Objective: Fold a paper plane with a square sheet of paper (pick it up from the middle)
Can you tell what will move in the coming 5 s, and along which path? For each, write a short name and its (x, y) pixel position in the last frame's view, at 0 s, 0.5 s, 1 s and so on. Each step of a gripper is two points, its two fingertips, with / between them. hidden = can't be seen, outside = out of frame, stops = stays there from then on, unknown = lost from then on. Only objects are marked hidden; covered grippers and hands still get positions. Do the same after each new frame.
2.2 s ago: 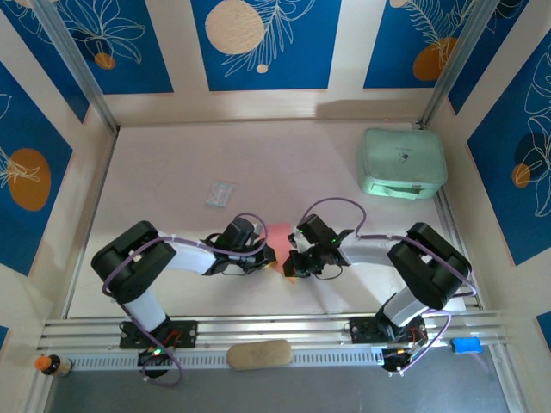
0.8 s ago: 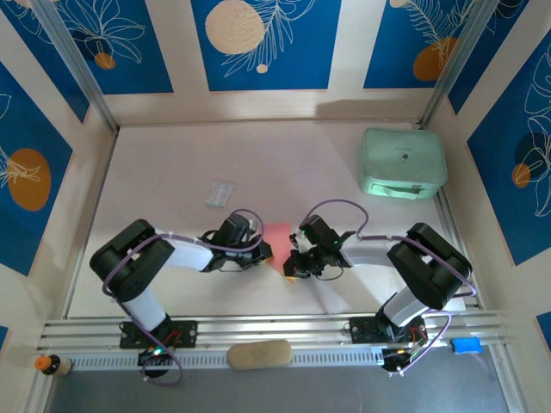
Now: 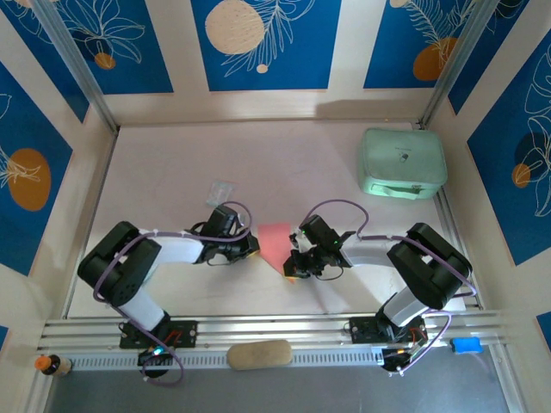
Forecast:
robot's left gripper: (258, 248)/(258, 248) (271, 247)/(271, 247) (270, 255)/(270, 255) (270, 255)/(270, 255) (270, 255)/(270, 255) (270, 255)/(270, 255) (265, 253)/(270, 251) (258, 246)/(265, 242) (253, 245)/(261, 240) (255, 246)/(264, 240) (264, 240)/(270, 235)
robot's right gripper: (286, 274)/(286, 274) (286, 274)/(286, 274) (287, 273)/(287, 273) (277, 268)/(277, 268) (293, 280)/(293, 280) (302, 272)/(303, 272) (292, 256)/(299, 257) (287, 252)/(291, 253) (288, 249)/(288, 249) (293, 245)/(293, 245) (293, 243)/(293, 243)

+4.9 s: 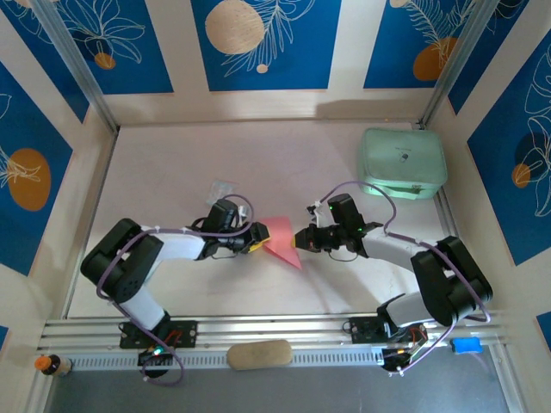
pink folded paper: (278, 239) (279, 240) (272, 238) (265, 235) (263, 235) (262, 235) (262, 235) (261, 236) stops
robot's left gripper: (262, 242)/(269, 236) (267, 236)/(269, 234) (259, 229)/(259, 229) (255, 230)/(255, 230) (254, 231)/(254, 231) (254, 232)/(254, 232) stops
robot's right gripper: (293, 243)/(293, 243) (294, 245)/(295, 245) (293, 246)/(301, 244) (280, 255)/(288, 246) (276, 255)/(283, 246) (273, 258)/(279, 250) (275, 256)/(279, 251) stops

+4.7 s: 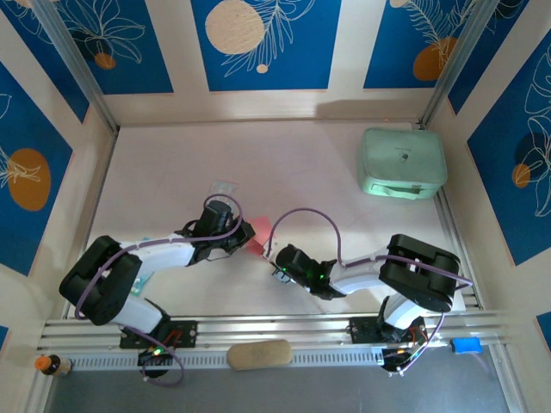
robot's left gripper: (253, 233)/(253, 233) (246, 232)/(253, 226) (242, 236)/(252, 228) (247, 238)/(256, 230) (251, 236)/(252, 235) (251, 235)/(252, 235) (251, 235)/(252, 235) (249, 237)/(254, 233) (240, 226)/(252, 219) (244, 229)/(251, 225) (257, 236)/(258, 235)

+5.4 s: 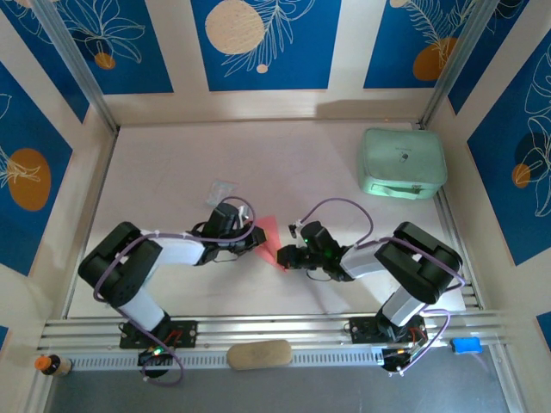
robot's left gripper: (266, 239)/(267, 239) (270, 238)/(271, 237) (273, 237)/(274, 237) (274, 236)/(276, 235) (270, 243)/(270, 243) (270, 244)/(270, 244) (270, 244)/(270, 244) (269, 244)/(271, 243) (281, 234)/(282, 234) (284, 237)/(285, 237) (285, 238)/(285, 237)
robot's right gripper: (277, 256)/(277, 256) (278, 256)/(279, 257) (281, 258)/(281, 258) (284, 256)/(284, 256) stops

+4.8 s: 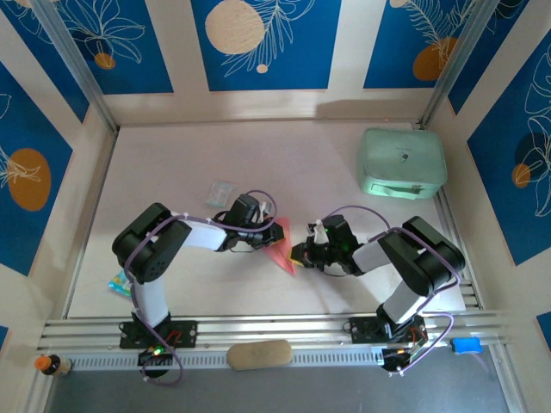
robot's right gripper: (289, 257)/(289, 257) (288, 257)/(288, 257) (287, 259)/(290, 261) (290, 264)/(291, 264) (293, 270)/(294, 271) (293, 272)/(293, 272) (292, 276)/(293, 276) (292, 277)/(296, 278) (291, 263)/(292, 264) (286, 254)/(291, 257) (284, 256)/(288, 258)

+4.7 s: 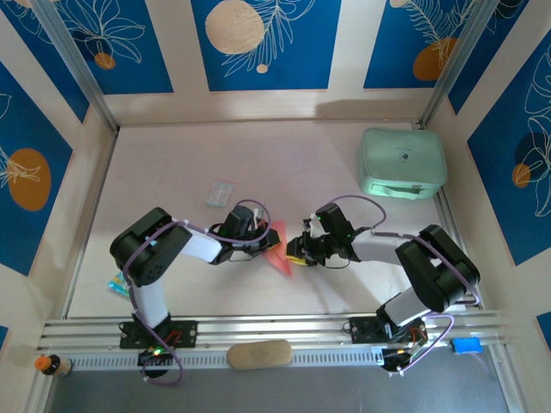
robot's right gripper: (286, 254)/(291, 258) (281, 256)/(285, 258) (280, 256)/(282, 258) (279, 259)/(279, 259) (279, 259)/(279, 259) (279, 259)/(279, 259) (280, 256)/(284, 258) (283, 256)/(288, 259) (282, 263)/(284, 264) (284, 270)/(284, 270) (283, 272)/(284, 273)

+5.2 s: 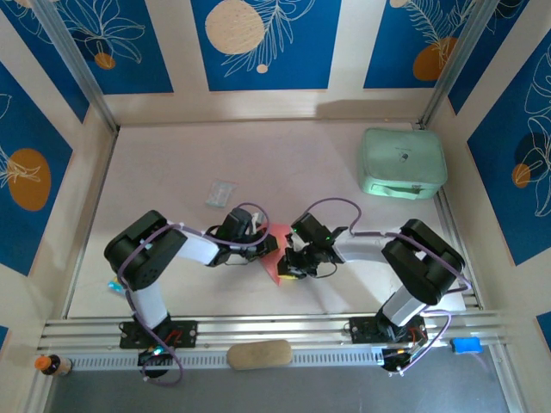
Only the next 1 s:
robot's right gripper: (280, 275)/(283, 275) (280, 257)/(281, 257) (272, 263)/(272, 263)

